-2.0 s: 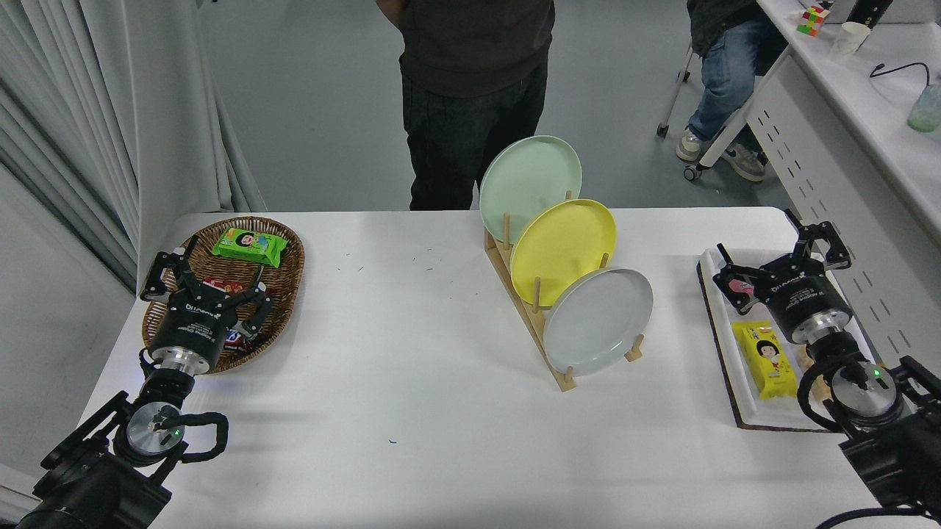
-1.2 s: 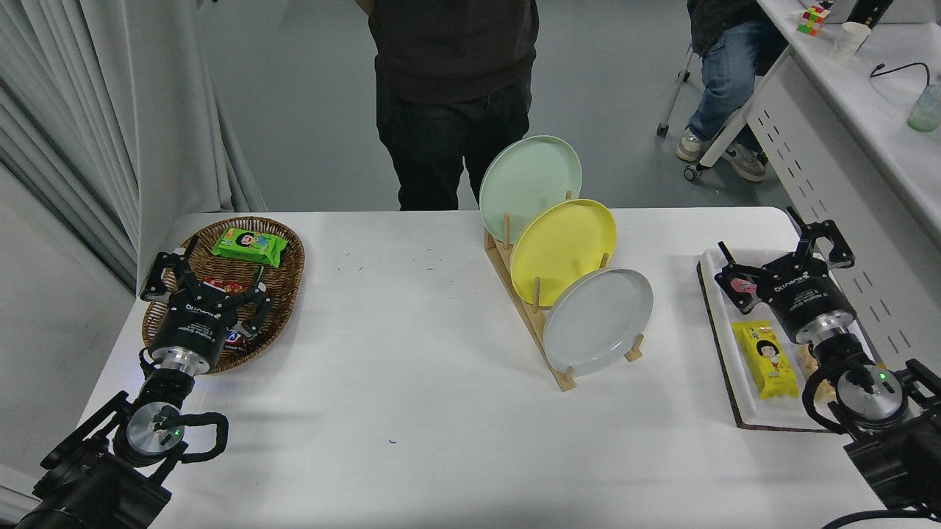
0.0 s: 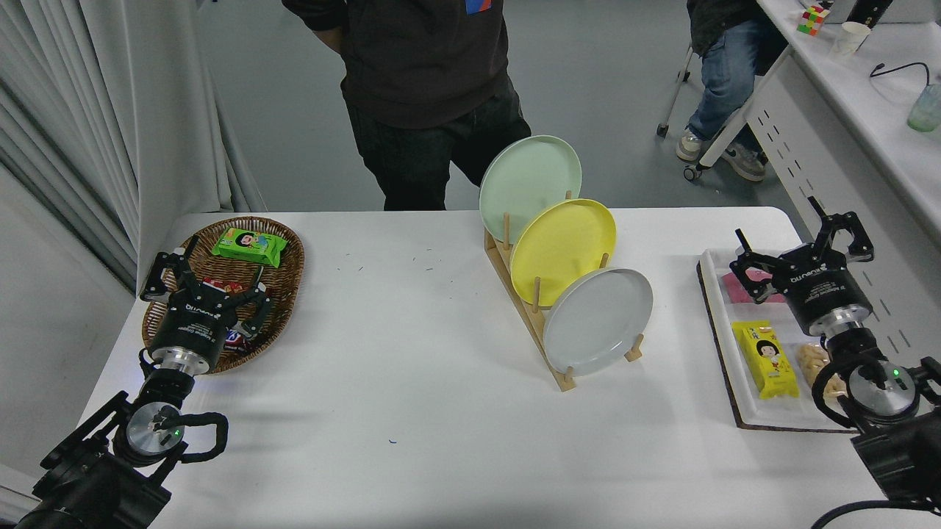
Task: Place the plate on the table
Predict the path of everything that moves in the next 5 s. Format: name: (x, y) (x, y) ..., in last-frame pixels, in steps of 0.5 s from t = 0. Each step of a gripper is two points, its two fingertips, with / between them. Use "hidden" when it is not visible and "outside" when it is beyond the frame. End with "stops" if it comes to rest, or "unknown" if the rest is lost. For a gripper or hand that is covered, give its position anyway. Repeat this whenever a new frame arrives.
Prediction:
robot's right gripper: (809, 198)/(742, 227) (821, 196)/(752, 224) (818, 201)/(752, 236) (805, 180)/(749, 225) (805, 146)/(754, 202) (772, 143)/(744, 207) (757, 146)/(735, 213) (747, 160)/(732, 227) (723, 168)/(729, 234) (696, 178)/(715, 240) (673, 207)/(695, 266)

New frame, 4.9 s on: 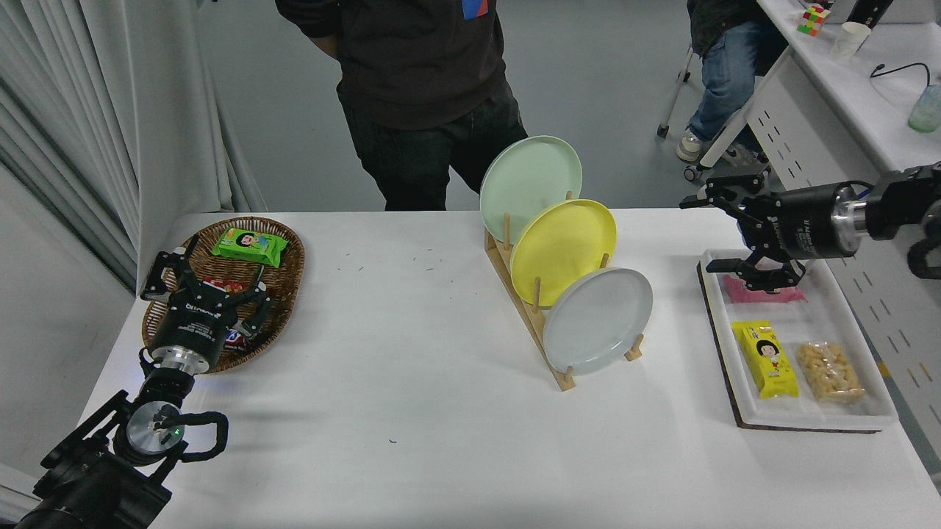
robot's right gripper: (680, 203)/(702, 262) (659, 216)/(684, 275) (649, 210)/(667, 271) (630, 230)/(642, 292) (615, 239)/(623, 302) (607, 230)/(612, 292) (594, 227)/(600, 289) (589, 230)/(595, 288) (592, 236)/(600, 289) (598, 238)/(603, 280) (594, 248)/(599, 282)

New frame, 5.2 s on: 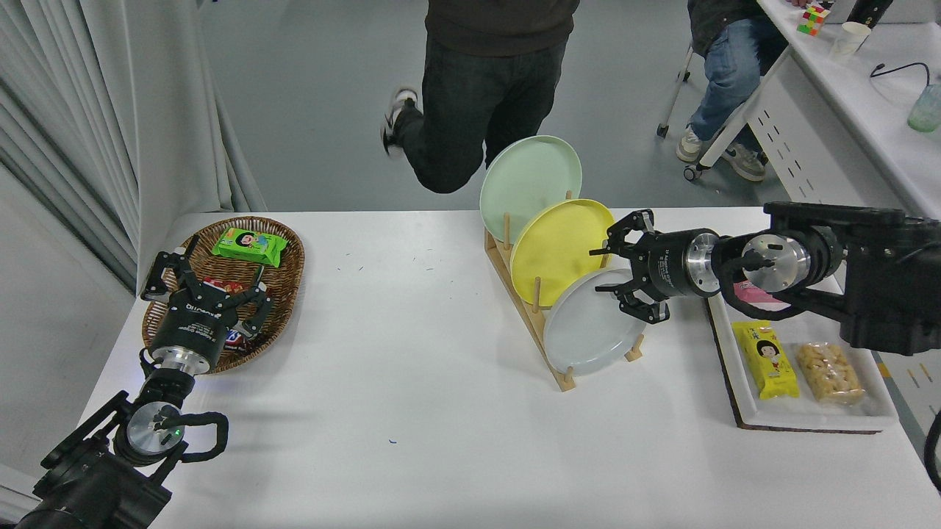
robot's right gripper: (593, 251)/(597, 282) (592, 252)/(595, 278) (593, 257)/(595, 278) (593, 258)/(595, 275) (594, 262)/(595, 272) (594, 262)/(596, 270) (595, 265)/(596, 268) (594, 267)/(594, 267) (594, 267)/(594, 267) (593, 263)/(593, 263) (588, 254)/(588, 254)

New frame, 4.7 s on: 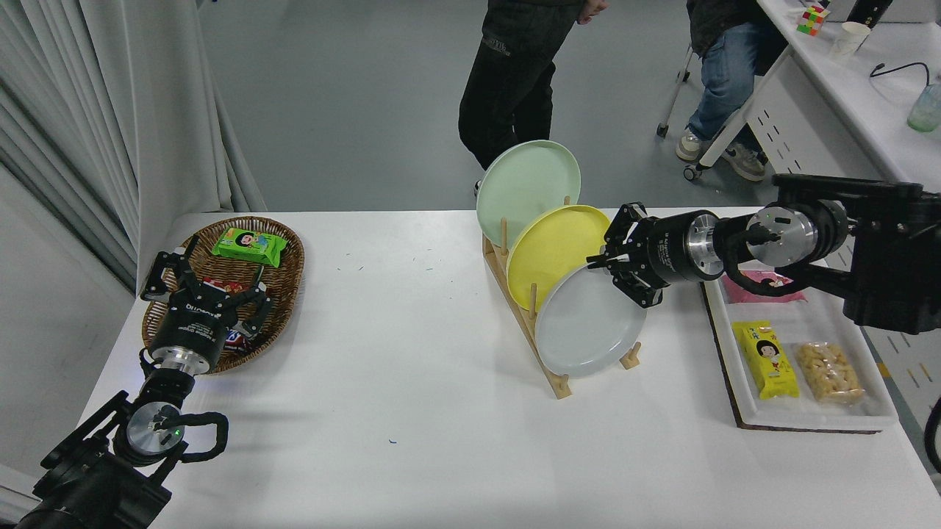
grey plate: (591, 320) (588, 306) (573, 279) (561, 255) (541, 194) (519, 117) (503, 100) (472, 153) (435, 232) (419, 298) (419, 342)
robot's right gripper: (591, 260)/(591, 260) (586, 244)/(586, 244) (573, 211)/(573, 211) (562, 184)/(562, 184) (557, 120)/(557, 120) (547, 22)/(547, 22) outside (498, 52)/(498, 52) (457, 147)/(457, 147) (452, 224)/(452, 224) (452, 279)/(452, 279)

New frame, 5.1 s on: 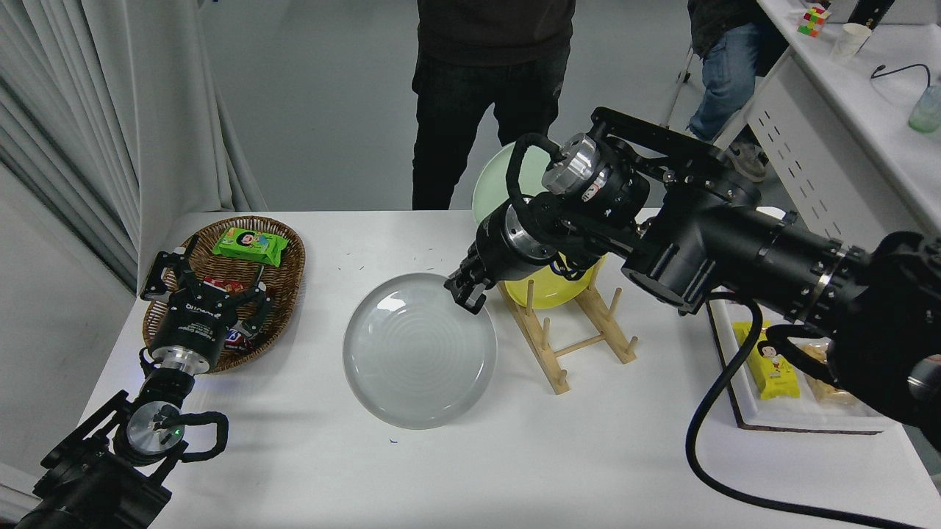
grey plate: (419, 350) (439, 387) (448, 403) (448, 417) (448, 435) (453, 445) (458, 447) stops
robot's right gripper: (456, 286)/(456, 286) (477, 327)/(477, 327) (490, 350)/(490, 350) (491, 363)/(491, 363) (493, 384)/(493, 384) (498, 398)/(498, 398) (503, 400)/(503, 400) (507, 401)/(507, 401) (516, 400)/(516, 400) (527, 391)/(507, 408) (528, 384)/(496, 411)

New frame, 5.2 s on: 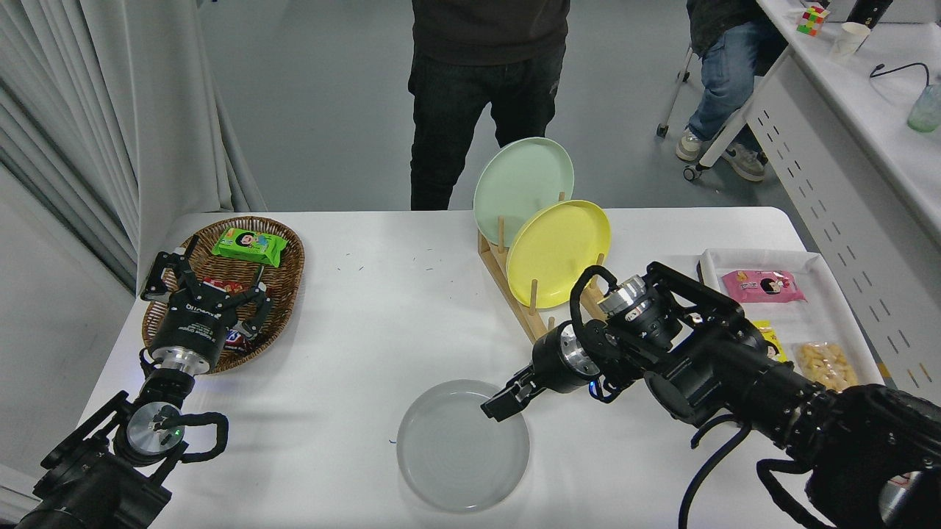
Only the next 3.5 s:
robot's right gripper: (522, 382)/(491, 410) (485, 392)/(456, 420) (440, 346)/(412, 379) (423, 208)/(401, 265) (471, 17)/(453, 123) outside/(581, 41) (789, 17)/(726, 109) (842, 148)/(778, 199)

